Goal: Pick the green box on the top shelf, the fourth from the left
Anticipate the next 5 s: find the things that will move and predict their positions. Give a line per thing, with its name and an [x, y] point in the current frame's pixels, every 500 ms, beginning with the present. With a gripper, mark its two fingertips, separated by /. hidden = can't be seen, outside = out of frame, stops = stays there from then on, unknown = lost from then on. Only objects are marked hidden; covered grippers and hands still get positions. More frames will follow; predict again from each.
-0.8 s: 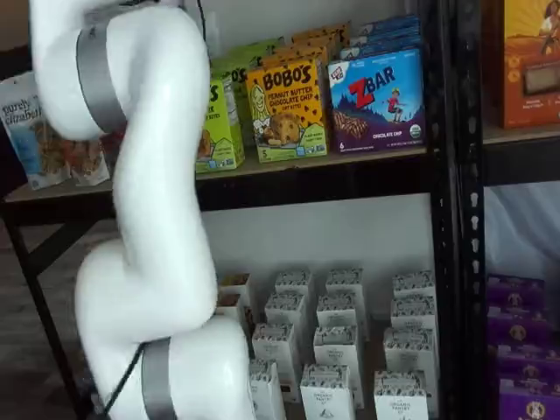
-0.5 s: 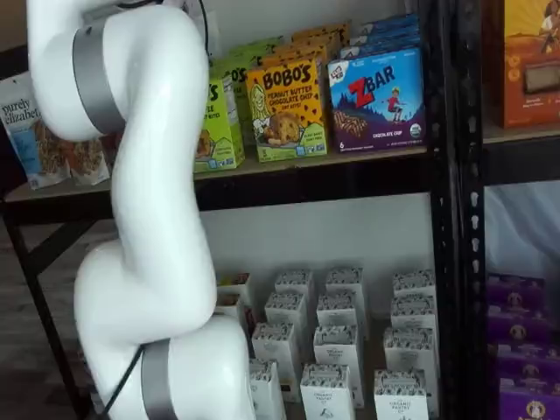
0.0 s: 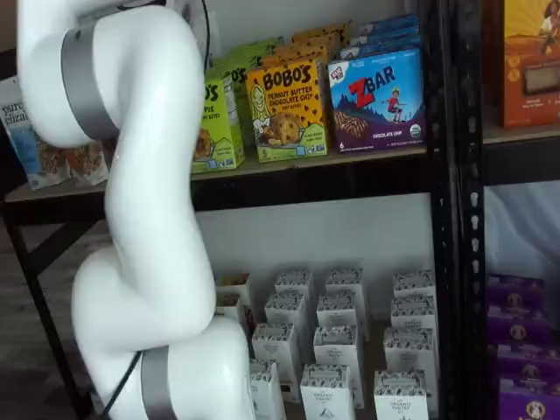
robot gripper: [172, 67]/[189, 58] [175, 76]/[192, 66] [178, 79]/[194, 70] [180, 83]/[197, 73] [183, 86]/[200, 76] [183, 88]/[200, 78] [184, 90]/[200, 81] [185, 94]/[201, 84] [186, 97]/[202, 87] stops

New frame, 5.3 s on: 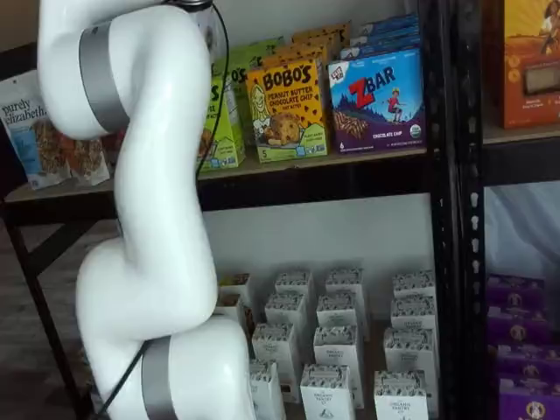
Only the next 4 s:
green Bobo's apple pie box: [202, 123] [202, 122] [201, 120] [198, 116] [193, 112] [188, 108] [185, 109] [184, 120] [184, 129]
robot gripper: [191, 96]/[200, 91] [190, 94]/[199, 89] [189, 92]/[198, 87] [185, 87]/[194, 82] [181, 82]/[190, 77] [176, 76]/[184, 71] [171, 76]/[180, 71] [170, 86]/[180, 81] [170, 95]/[179, 90]

